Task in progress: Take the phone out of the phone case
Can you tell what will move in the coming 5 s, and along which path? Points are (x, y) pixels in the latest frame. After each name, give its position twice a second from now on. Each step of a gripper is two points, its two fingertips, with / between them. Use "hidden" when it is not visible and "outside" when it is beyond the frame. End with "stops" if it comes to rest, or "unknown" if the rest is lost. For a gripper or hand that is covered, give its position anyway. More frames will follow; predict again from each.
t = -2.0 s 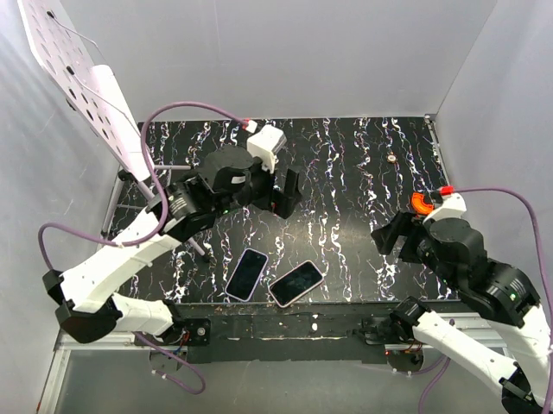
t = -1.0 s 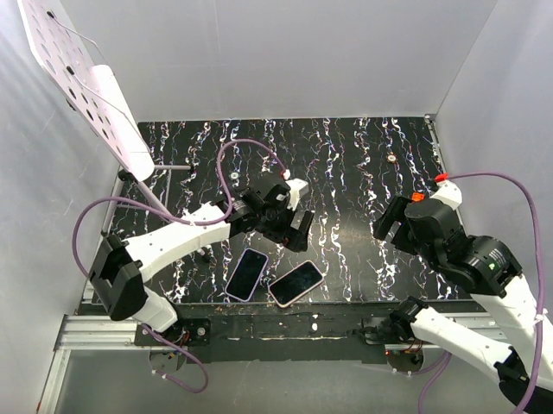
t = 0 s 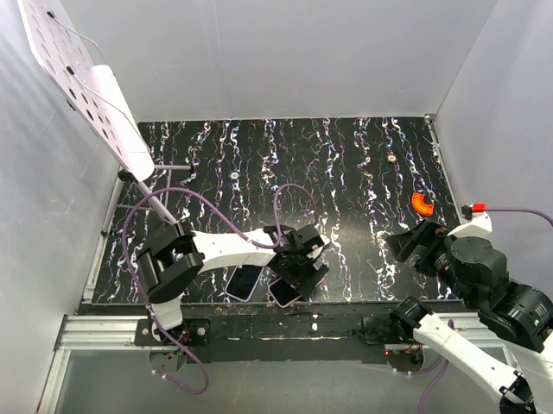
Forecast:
dark blue phone: (296, 284) (296, 284) (296, 284) (289, 238) (315, 206) (315, 214) (313, 212) (327, 214) (335, 217) (331, 208) (335, 201)
cream phone case: (296, 284) (296, 284) (296, 284) (289, 238) (315, 206) (315, 214) (313, 212) (327, 214) (335, 217) (331, 208) (335, 201)
robot's left gripper: (282, 275)/(306, 295) (286, 272)/(308, 292) (287, 273)/(306, 290) (280, 230)/(303, 236) (306, 209)/(326, 197) (306, 220)/(326, 207) (303, 218)/(328, 203) (310, 198)/(327, 190) (312, 191)/(321, 183) (331, 197)/(333, 192) (314, 195)/(323, 191)
robot's right gripper: (388, 237)/(414, 247) (384, 238)/(410, 247) (379, 236)/(407, 245) (365, 245)/(394, 255) (318, 247)/(331, 247) (315, 231)/(320, 232) (314, 227)/(315, 227) (330, 228)/(331, 228) (339, 234)/(339, 234) (334, 223)/(334, 223) (340, 219)/(340, 219)

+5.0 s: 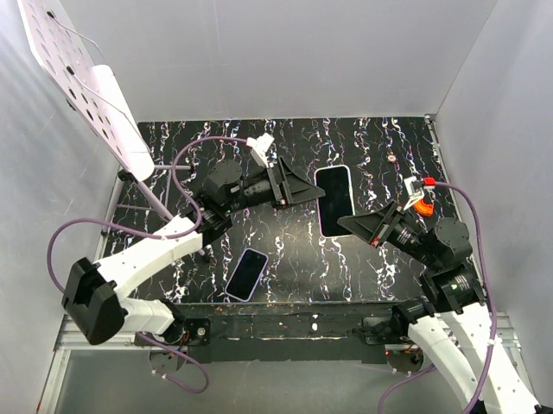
dark blue phone: (335, 201) (327, 200) (322, 200) (309, 204) (309, 204) (308, 204) (306, 204) (303, 204) (298, 203) (299, 195) (305, 185)
cream phone case: (335, 201) (327, 200) (322, 200) (309, 204) (309, 204) (308, 204) (306, 204) (303, 204) (299, 203) (300, 195) (305, 185)
robot's left gripper: (316, 196)/(324, 191) (331, 190)/(332, 189) (332, 189)/(332, 189) (319, 194)/(319, 194) (319, 192)/(319, 192) (319, 192)/(320, 192) (319, 195)/(319, 195) (317, 194)/(316, 194) (313, 195)/(311, 194) (319, 193)/(318, 191) (329, 183)/(328, 180)
robot's right gripper: (339, 218)/(339, 218) (332, 219)/(332, 219) (329, 220)/(330, 218) (326, 241)/(326, 234) (319, 244)/(317, 238) (310, 247)/(309, 244) (309, 245)/(308, 243) (304, 245)/(303, 242) (294, 243)/(295, 240) (290, 236)/(291, 233) (322, 201)/(322, 201)

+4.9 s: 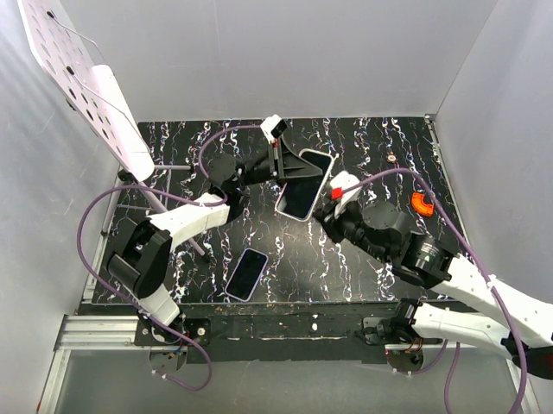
dark blue phone: (305, 185) (305, 185) (300, 179) (304, 167) (307, 158) (307, 154) (305, 152) (301, 150) (310, 156) (316, 160) (307, 172)
cream phone case: (305, 185) (305, 185) (300, 179) (304, 167) (307, 158) (307, 154) (305, 152) (301, 150) (310, 156) (316, 160) (307, 172)
robot's left gripper: (325, 176)/(324, 173) (321, 171)/(320, 170) (307, 160)/(307, 159) (309, 147)/(308, 145) (310, 138)/(309, 136) (311, 135)/(310, 134) (313, 134)/(311, 132) (305, 129)/(303, 127) (315, 136)/(313, 133) (326, 142)/(324, 140) (321, 157)/(320, 156)
robot's right gripper: (312, 211)/(314, 210) (314, 224)/(316, 222) (304, 231)/(309, 223) (299, 204)/(305, 196) (303, 191)/(308, 187) (302, 188)/(304, 186) (297, 184)/(300, 182) (291, 180)/(294, 177) (303, 188)/(305, 185) (305, 199)/(306, 197) (329, 231)/(332, 229)

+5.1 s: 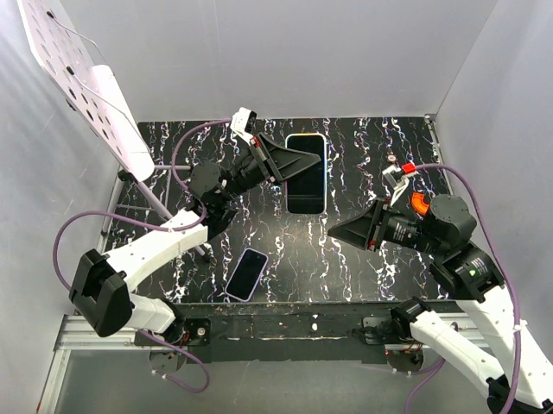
dark blue phone: (306, 173) (308, 176) (305, 173) (301, 178) (300, 179) (300, 178) (298, 175) (305, 174) (316, 173) (329, 170) (332, 170)
cream phone case: (306, 173) (308, 176) (305, 173) (301, 178) (300, 179) (300, 178) (298, 175) (305, 174) (316, 173) (329, 170) (332, 169)
robot's left gripper: (321, 156)/(320, 155) (323, 159)/(322, 159) (320, 156)/(320, 156) (315, 161)/(316, 161) (315, 164)/(315, 163) (314, 161)/(314, 161) (313, 159)/(314, 158) (320, 160)/(320, 159) (299, 177)/(303, 179) (302, 192)/(304, 194) (310, 202)/(311, 202)
robot's right gripper: (328, 230)/(329, 229) (322, 220)/(323, 218) (316, 214)/(317, 213) (320, 215)/(320, 213) (313, 207)/(314, 206) (316, 212)/(317, 210) (312, 209)/(313, 207) (309, 206)/(309, 206) (322, 207)/(322, 207) (329, 201)/(329, 201) (329, 201)/(329, 201)

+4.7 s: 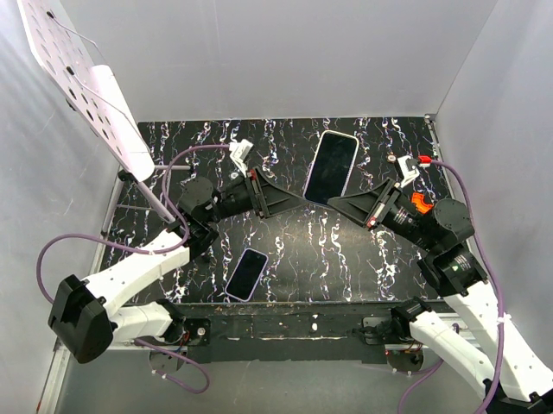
dark blue phone: (331, 169) (332, 170) (333, 172) (329, 182) (331, 196) (342, 205) (347, 207) (348, 206) (351, 204) (344, 174) (332, 134)
cream phone case: (331, 169) (332, 170) (333, 171) (318, 166) (298, 172) (288, 173) (278, 155) (274, 147) stops
robot's left gripper: (306, 199)/(307, 200) (312, 202)/(313, 202) (315, 199)/(316, 198) (313, 190)/(314, 190) (282, 187)/(284, 185) (280, 190)/(282, 188) (272, 162)/(274, 160) (267, 160)/(271, 152) (258, 176)/(268, 160) (286, 213)/(295, 199) (294, 224)/(305, 217)
robot's right gripper: (329, 200)/(329, 200) (330, 201)/(330, 201) (329, 201)/(329, 201) (328, 205)/(328, 205) (326, 226)/(326, 226) (337, 233)/(337, 233) (344, 233)/(344, 233) (344, 233)/(344, 233) (344, 231)/(344, 231) (351, 193)/(351, 193) (335, 149)/(335, 149)

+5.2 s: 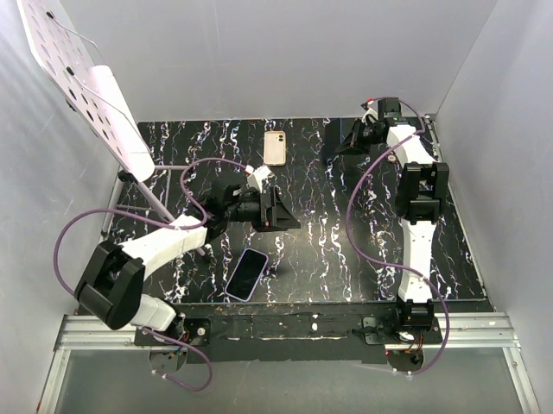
dark blue phone: (333, 140) (343, 147) (347, 151) stops
phone in lavender case: (246, 274) (246, 274) (246, 274) (246, 274) (246, 274) (246, 274) (253, 273) (280, 245) (288, 254) (287, 255) (299, 236)
robot's left gripper: (288, 228)/(300, 225) (274, 233)/(291, 235) (264, 232)/(284, 235) (245, 251)/(274, 258) (234, 268)/(262, 278) (235, 270)/(262, 281) (243, 268)/(262, 278) (275, 235)/(288, 253) (284, 243)/(290, 266) (281, 233)/(292, 264) (292, 201)/(323, 216)
robot's right gripper: (337, 151)/(337, 151) (349, 156)/(351, 157) (364, 140)/(383, 148) (323, 190)/(340, 195) (327, 189)/(343, 192) (328, 191)/(343, 195) (330, 209)/(347, 213) (319, 240)/(329, 247) (307, 244)/(313, 249) (300, 249)/(300, 249) (314, 236)/(314, 236)

